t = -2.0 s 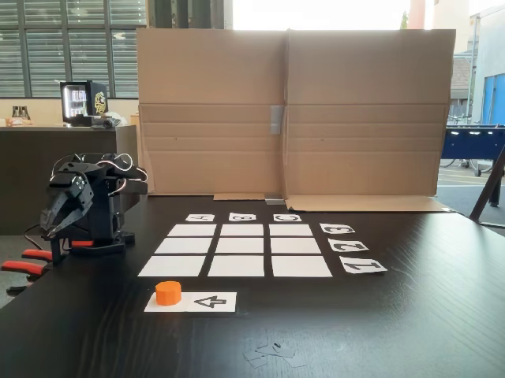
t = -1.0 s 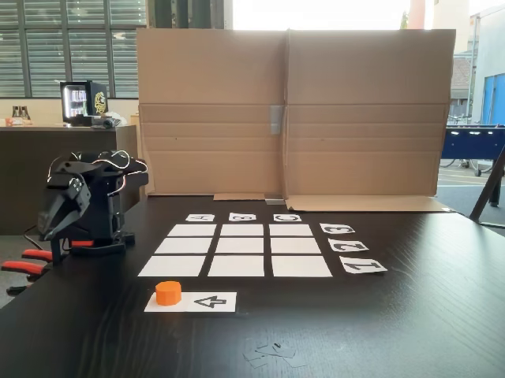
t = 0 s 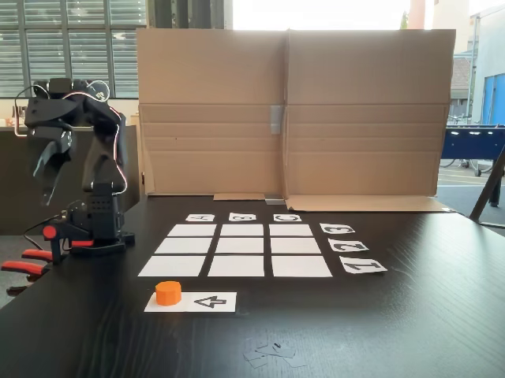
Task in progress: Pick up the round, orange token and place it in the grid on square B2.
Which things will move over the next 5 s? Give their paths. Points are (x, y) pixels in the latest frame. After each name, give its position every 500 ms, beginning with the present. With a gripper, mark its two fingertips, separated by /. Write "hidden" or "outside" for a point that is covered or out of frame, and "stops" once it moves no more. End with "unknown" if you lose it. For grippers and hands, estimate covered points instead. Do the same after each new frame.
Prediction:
round orange token: (168, 293) (168, 293) (168, 293) (168, 293) (168, 293) (168, 293) (168, 293) (167, 293) (167, 283) (188, 229) (229, 171)
black robot gripper: (46, 204)/(36, 175) (70, 220)/(87, 177) (94, 236)/(138, 179) (117, 253)/(177, 195) (139, 270)/(207, 219) (147, 282)/(223, 236) (149, 289)/(222, 253) (153, 293)/(208, 283) (156, 286)/(180, 288) (177, 234)/(201, 230) (219, 179)/(241, 168)

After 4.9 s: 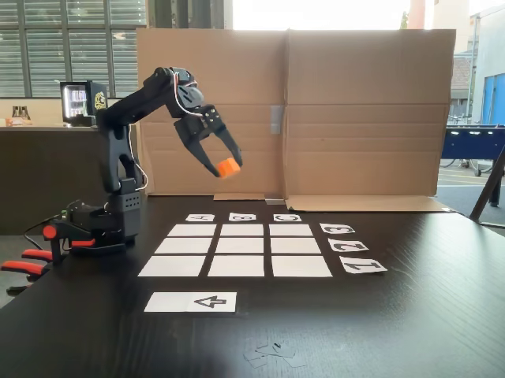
round orange token: (228, 167) (231, 186) (235, 206) (238, 224) (238, 236) stops
black robot gripper: (218, 176)/(241, 165) (222, 194)/(243, 184) (226, 212)/(246, 203) (229, 230)/(248, 224) (229, 240)/(249, 235) (230, 244)/(259, 238) (220, 242)/(268, 204) (192, 224)/(217, 157) (73, 227)/(61, 215) (41, 232)/(31, 232) (36, 235)/(37, 232)

